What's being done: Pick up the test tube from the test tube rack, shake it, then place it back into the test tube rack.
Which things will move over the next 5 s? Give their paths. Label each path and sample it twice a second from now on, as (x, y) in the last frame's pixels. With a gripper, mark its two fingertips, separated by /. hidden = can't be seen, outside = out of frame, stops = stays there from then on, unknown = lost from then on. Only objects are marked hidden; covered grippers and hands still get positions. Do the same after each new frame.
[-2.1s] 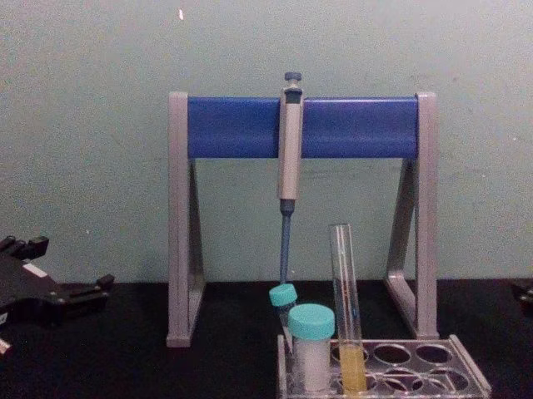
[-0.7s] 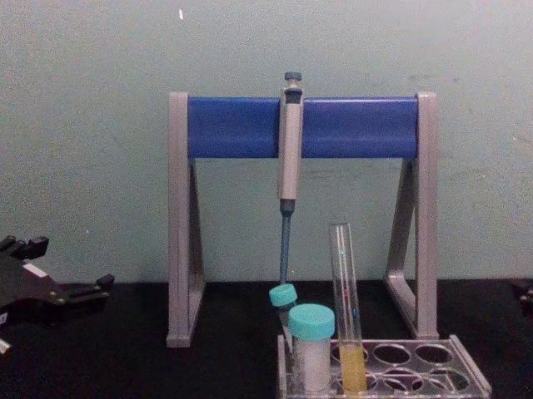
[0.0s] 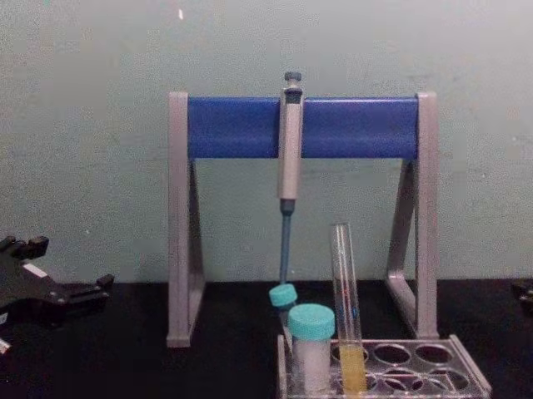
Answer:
robot's right gripper: (518, 285)/outside (518, 286)/outside (519, 286)/outside (505, 286)/outside (458, 302)/(512, 271) (389, 314)/(431, 280) (335, 303)/(375, 272) (309, 293)/(350, 263) (304, 299)/(345, 269) (306, 296)/(344, 268) (315, 289)/(335, 274)

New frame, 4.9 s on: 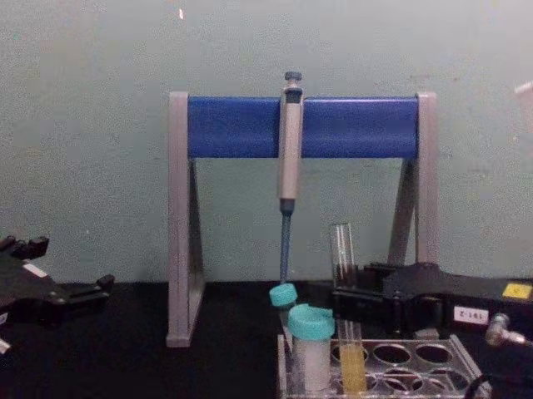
glass test tube with orange liquid: (351, 331) (347, 331) (348, 328) (356, 309) (363, 290) (369, 226) (372, 191) (398, 194) (415, 206) (379, 207) (376, 188)
robot's right gripper: (312, 291)/(337, 272) (323, 285)/(332, 278) (323, 285)/(333, 278) (337, 265)/(346, 257) (348, 240)/(357, 233) (356, 164)/(366, 159) (358, 142)/(369, 138) (380, 141)/(392, 137) (416, 160)/(427, 155) (352, 154)/(363, 150) (365, 138)/(376, 134)

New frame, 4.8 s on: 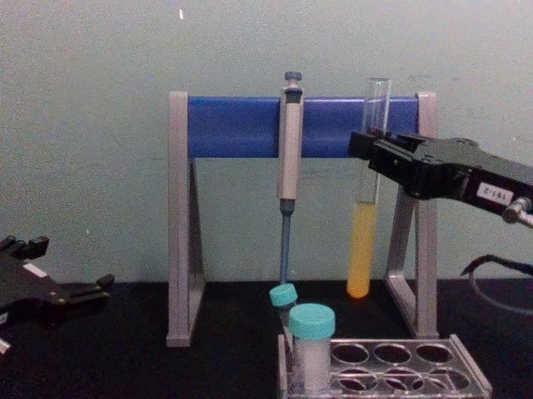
glass test tube with orange liquid: (368, 188) (391, 187) (440, 204) (416, 197) (392, 190) (392, 188) (430, 193) (402, 202) (380, 199) (390, 189) (392, 188)
robot's right gripper: (356, 139)/(368, 135) (380, 140)/(392, 137) (424, 154)/(436, 149) (384, 169)/(395, 164) (358, 139)/(370, 136) (372, 135)/(384, 131) (418, 141)/(430, 137) (396, 163)/(408, 159) (358, 141)/(369, 138) (378, 140)/(390, 137) (380, 139)/(392, 136)

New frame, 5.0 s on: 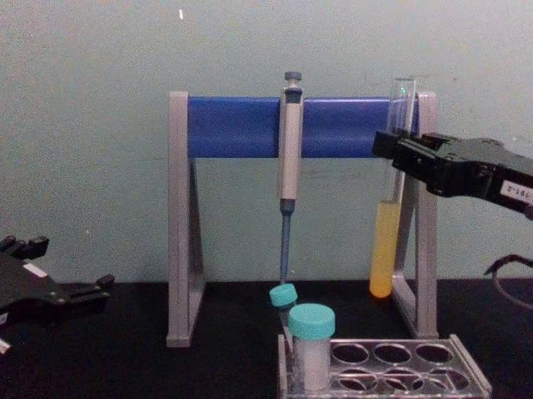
glass test tube with orange liquid: (392, 188) (391, 189) (389, 203) (384, 223) (375, 247) (366, 262) (363, 282) (361, 305) (359, 323) (359, 331) (353, 331)
robot's right gripper: (380, 139)/(392, 136) (379, 140)/(391, 137) (376, 142)/(387, 138) (371, 167)/(380, 161) (361, 192)/(370, 187) (352, 206)/(362, 201) (348, 229)/(357, 223) (345, 255)/(355, 249) (343, 277)/(353, 271) (342, 285)/(352, 278) (341, 285)/(353, 278)

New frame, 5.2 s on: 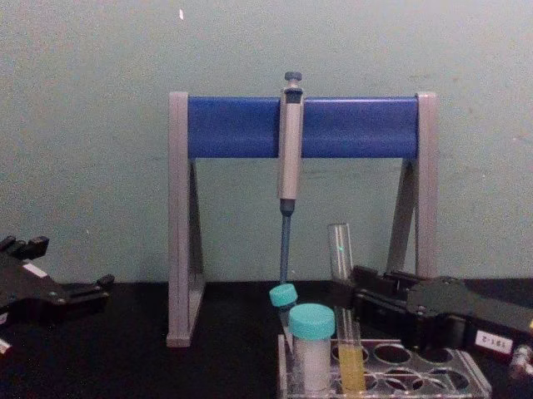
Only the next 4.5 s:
robot's right gripper: (335, 287)/(355, 275) (325, 294)/(364, 269) (324, 291)/(366, 264) (365, 177)/(417, 151) (472, 201)/outside (484, 300)/outside (485, 334)/outside (484, 332)/outside stops

